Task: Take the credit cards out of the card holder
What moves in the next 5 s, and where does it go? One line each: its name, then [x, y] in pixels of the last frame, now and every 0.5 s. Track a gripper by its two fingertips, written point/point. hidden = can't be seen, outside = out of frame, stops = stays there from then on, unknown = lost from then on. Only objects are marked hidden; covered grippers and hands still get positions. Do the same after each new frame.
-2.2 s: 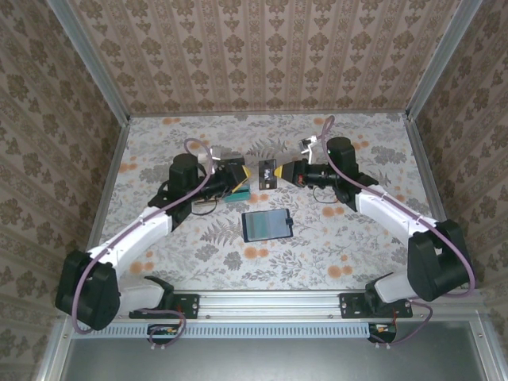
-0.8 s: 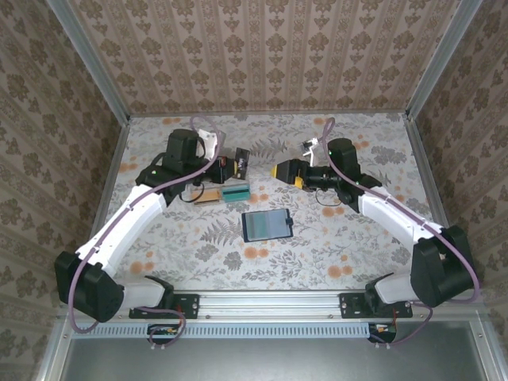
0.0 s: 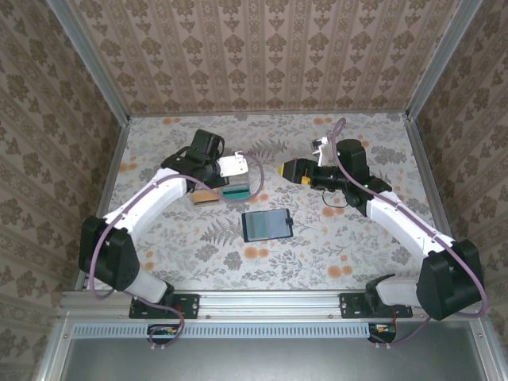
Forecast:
robot's left gripper: [224, 170]/[224, 170] [227, 165]/[227, 165] [228, 165]/[228, 165] [225, 155]/[226, 164] [209, 129]/[229, 153] [188, 162]/[210, 166] [226, 222]/[235, 219] [241, 229]/[246, 227] [244, 229]/[249, 227] [249, 228]/[261, 224] [265, 218]/[276, 214]
robot's right gripper: [280, 170]/[294, 175] [280, 172]/[295, 177] [280, 172]/[295, 178] [280, 172]/[295, 179] [278, 181]/[293, 185] [279, 208]/[286, 209] [283, 228]/[289, 228] stops

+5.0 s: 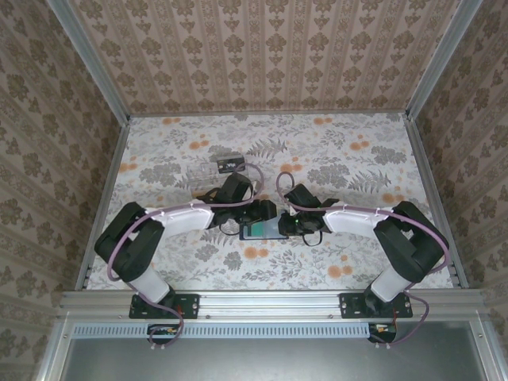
teal credit card: [256, 225] [258, 225] [258, 225] [259, 225] [259, 225] [262, 225] [265, 225] [268, 222] [269, 210] [271, 198] [266, 192]
robot's left gripper: [265, 218]/[276, 214] [265, 216]/[277, 213] [248, 224]/[248, 224] [249, 230]/[249, 230] [249, 231]/[250, 231] [249, 231]/[249, 231] [250, 231]/[250, 231] [250, 231]/[250, 231] [245, 223]/[253, 221] [252, 194]/[256, 191] [257, 193]/[259, 190]
robot's right gripper: [282, 229]/[287, 229] [288, 219]/[294, 220] [269, 221]/[272, 222] [264, 225]/[268, 225] [265, 226]/[266, 226] [271, 223]/[272, 223] [267, 225]/[269, 225] [277, 224]/[277, 224] [283, 213]/[284, 214] [277, 199]/[277, 199] [272, 192]/[272, 192]

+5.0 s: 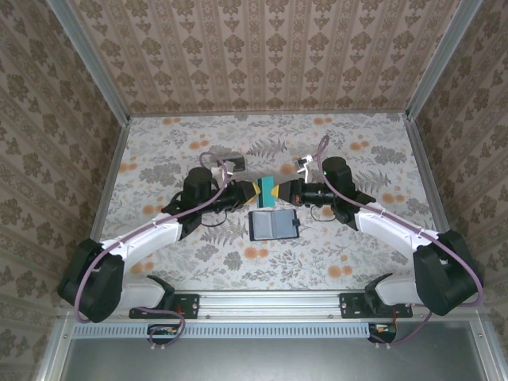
teal credit card: [266, 192] [268, 192] [255, 191] [236, 193] hidden hidden hidden hidden [236, 194] stops
robot's left gripper: [257, 193]/[259, 190] [259, 190]/[259, 190] [250, 187]/[250, 187] [232, 192]/[232, 192] [236, 194]/[236, 194] [239, 193]/[239, 194] [237, 193]/[237, 193] [237, 187]/[238, 194] [233, 180]/[236, 192] [210, 165]/[228, 183] [180, 191]/[210, 196]
robot's right gripper: [272, 192]/[272, 192] [272, 191]/[275, 193] [272, 190]/[287, 197] [278, 196]/[298, 199] [280, 197]/[299, 199] [280, 197]/[300, 199] [280, 197]/[300, 200] [280, 197]/[300, 200] [280, 197]/[300, 200] [279, 198]/[299, 201] [282, 203]/[305, 205]

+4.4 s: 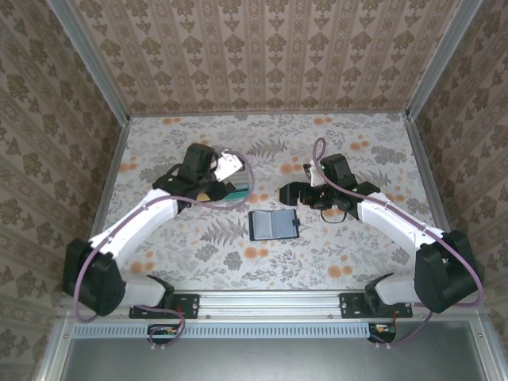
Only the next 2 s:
robot's left gripper: [215, 164]/[229, 183] [193, 186]/[221, 195] [142, 208]/[173, 202] [138, 198]/[166, 191] [151, 187]/[179, 185]
robot's right gripper: [280, 197]/[300, 200] [279, 203]/[301, 205] [317, 186]/[347, 189] [347, 170]/[377, 173] [344, 176]/[371, 178]

